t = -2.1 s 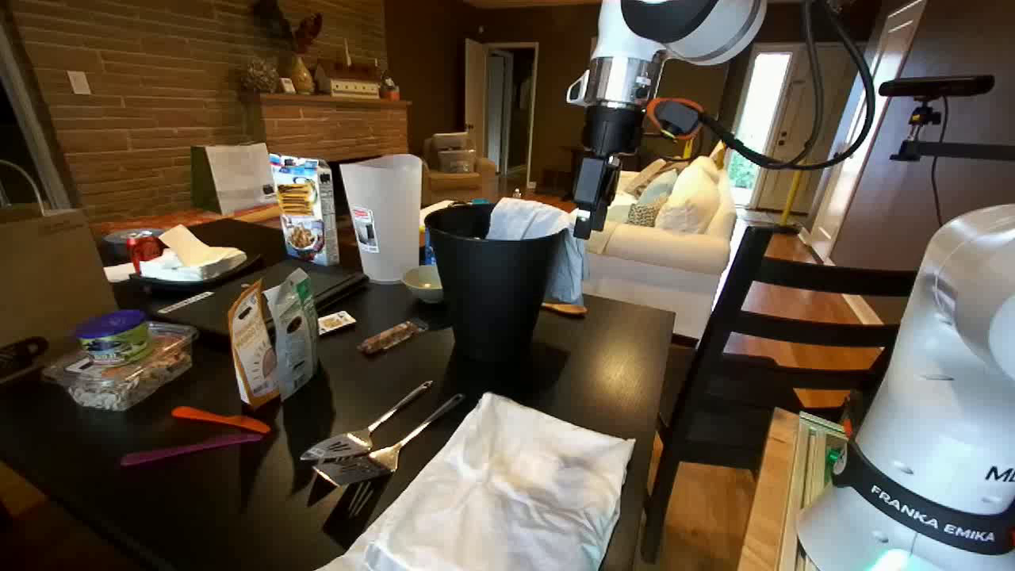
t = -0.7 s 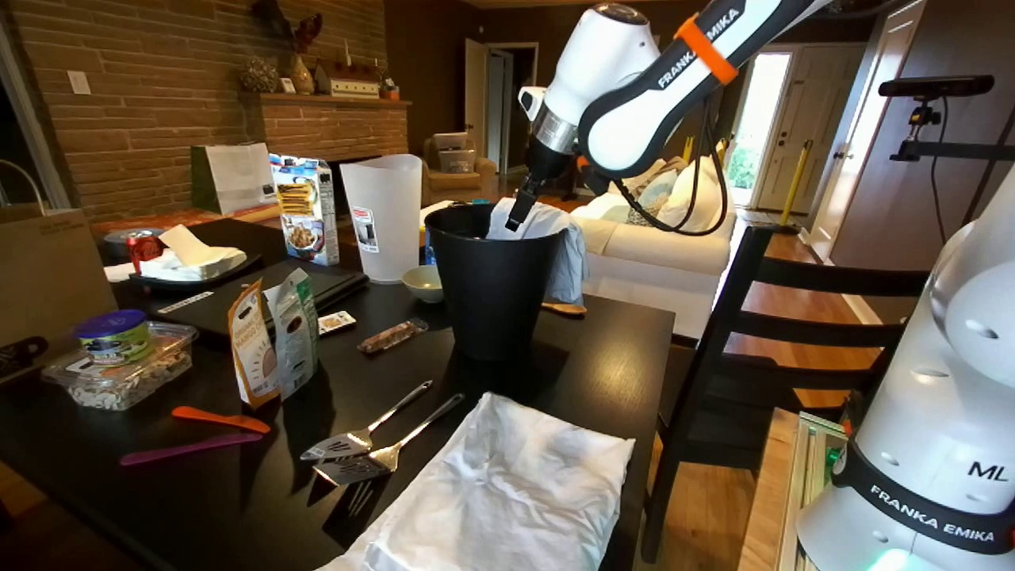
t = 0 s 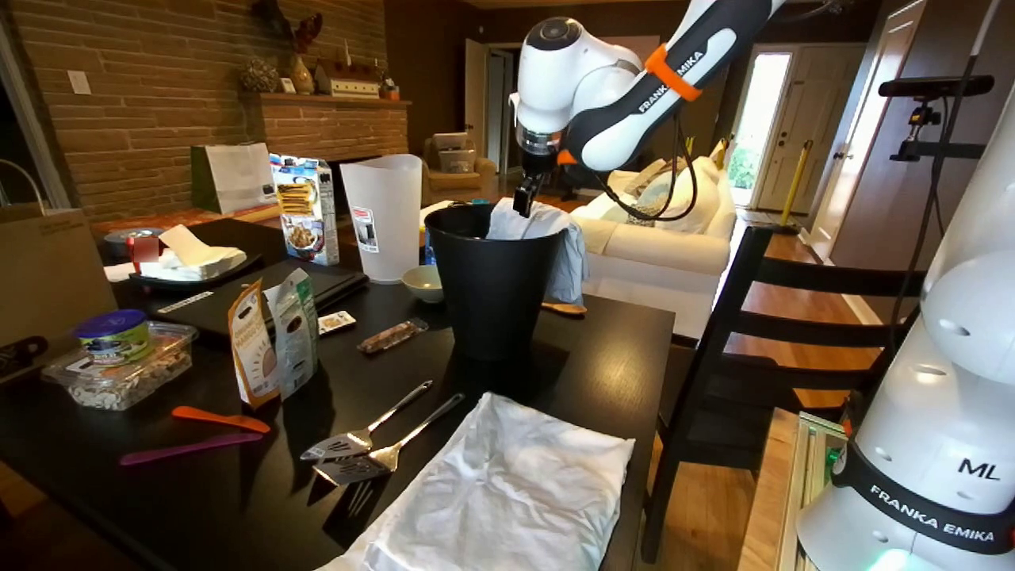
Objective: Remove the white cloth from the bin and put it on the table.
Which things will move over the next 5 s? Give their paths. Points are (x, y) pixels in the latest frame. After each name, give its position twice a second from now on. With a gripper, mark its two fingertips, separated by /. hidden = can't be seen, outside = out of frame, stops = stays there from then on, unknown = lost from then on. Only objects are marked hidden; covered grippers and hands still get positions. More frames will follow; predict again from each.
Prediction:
gripper: (542, 183)/(524, 213) (558, 199)/(532, 223) (548, 201)/(521, 225) (539, 208)/(513, 235) (529, 219)/(506, 250) (530, 225)/(511, 259) (527, 231)/(515, 253) (521, 237)/(519, 241) (512, 205)/(512, 206) (517, 203)/(508, 216) (518, 214)/(501, 244)

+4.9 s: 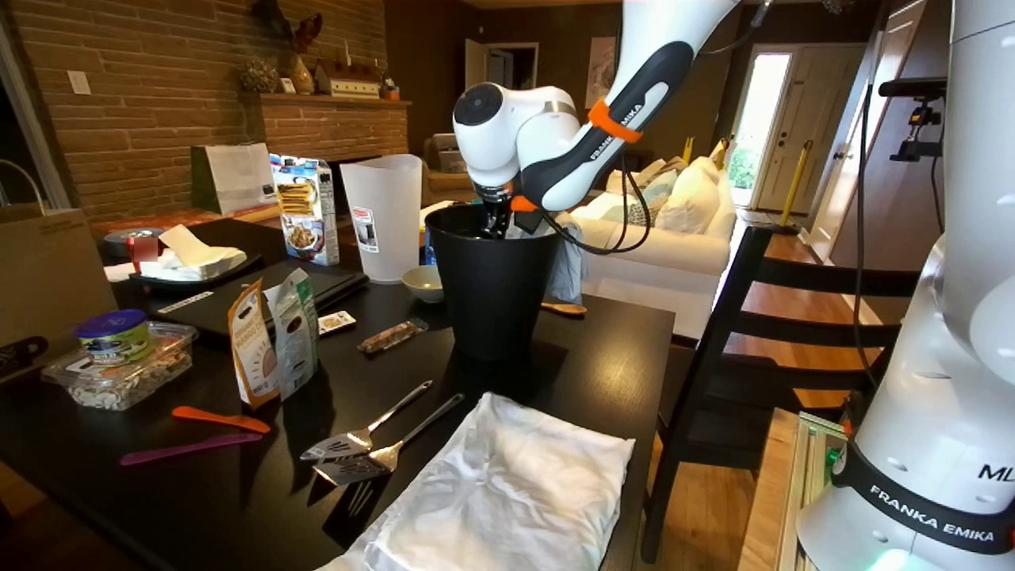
gripper: (518, 214)/(502, 241) (517, 211)/(501, 246) (516, 223)/(503, 256) (511, 233)/(505, 247) (503, 227)/(503, 227) (500, 204)/(499, 205) (497, 202)/(483, 220) (498, 202)/(472, 231) (502, 201)/(474, 229) stops

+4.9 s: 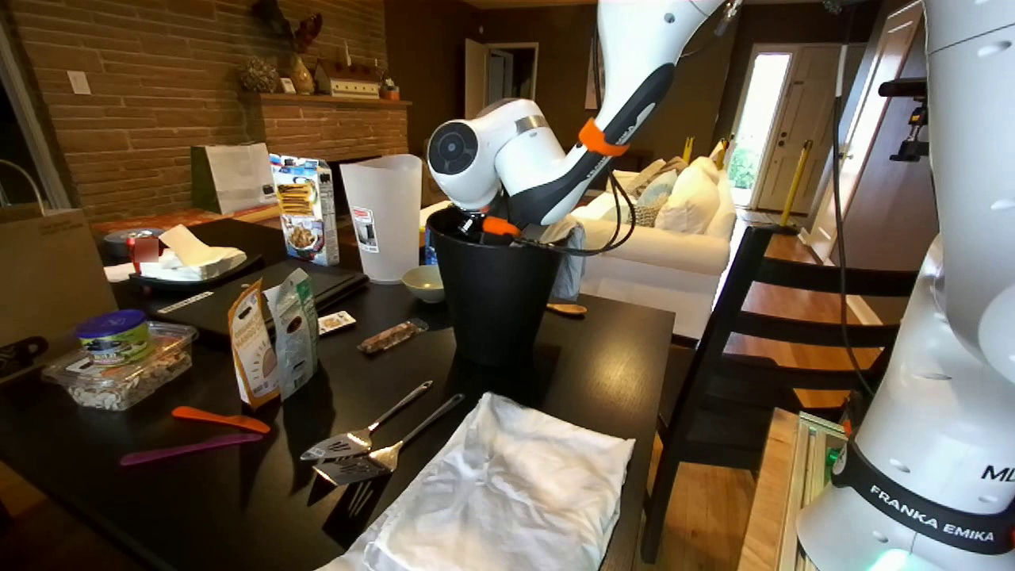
white cloth: (539, 251) (551, 252) (569, 255) (569, 255) (557, 252) (550, 249) (550, 247) (550, 247) (547, 244) (537, 232) (516, 204)
black bin: (496, 284) (507, 282) (520, 281) (521, 281) (511, 281) stops
gripper: (500, 208)/(483, 228) (504, 201)/(477, 232) (512, 209)/(486, 240) (520, 207)/(494, 238) (516, 195)/(488, 225) (523, 194)/(493, 221) (529, 193)/(495, 214) (529, 203)/(501, 220) (520, 203)/(509, 209) (511, 197)/(508, 199) (509, 158)/(506, 159)

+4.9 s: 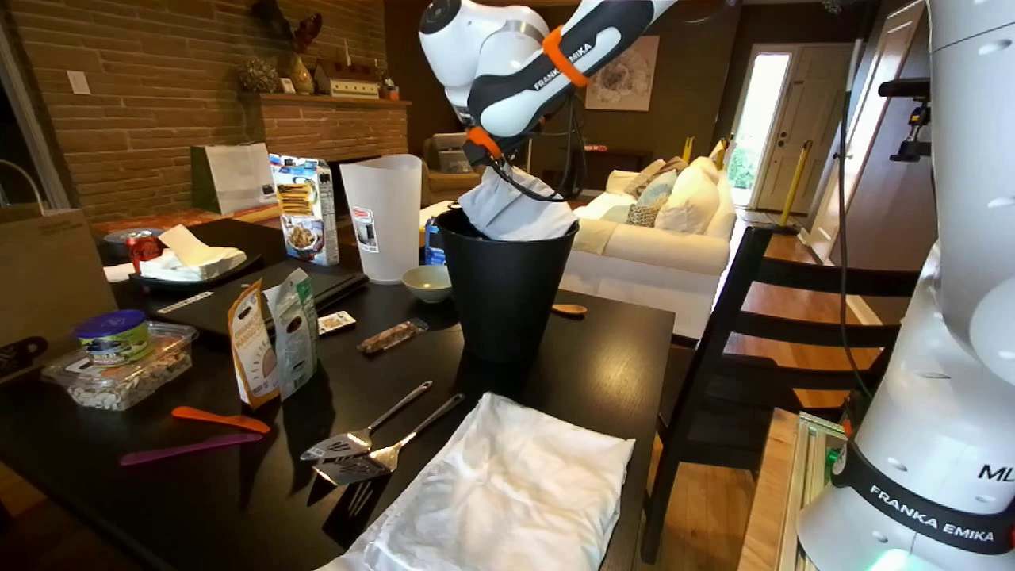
white cloth: (517, 208) (513, 183) (540, 181) (569, 181) (598, 181) (643, 226) (667, 281) (662, 326) (642, 349) (620, 368) (599, 381)
gripper: (509, 164)/(506, 165) (516, 126)/(513, 128) (538, 83)/(534, 85) (573, 79)/(570, 81) (608, 118)/(605, 120) (643, 164)/(641, 165) (661, 217)/(659, 219) (656, 265)/(654, 268) (635, 293)/(633, 295) (604, 309)/(601, 311) (580, 319)/(568, 324)

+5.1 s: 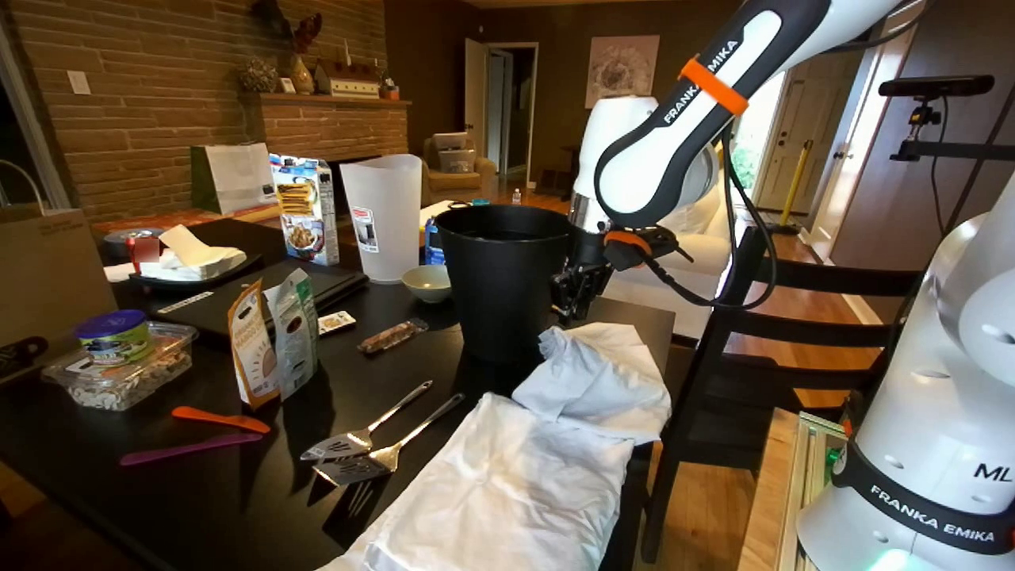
gripper: (579, 316)/(565, 323) (599, 297)/(568, 310) (630, 309)/(611, 320) (628, 328)/(625, 330) (614, 341)/(613, 341) (609, 340)/(608, 340) (604, 340)/(603, 341) (606, 327)/(606, 327) (597, 301)/(585, 306) (606, 263)/(578, 276) (622, 243)/(590, 261)

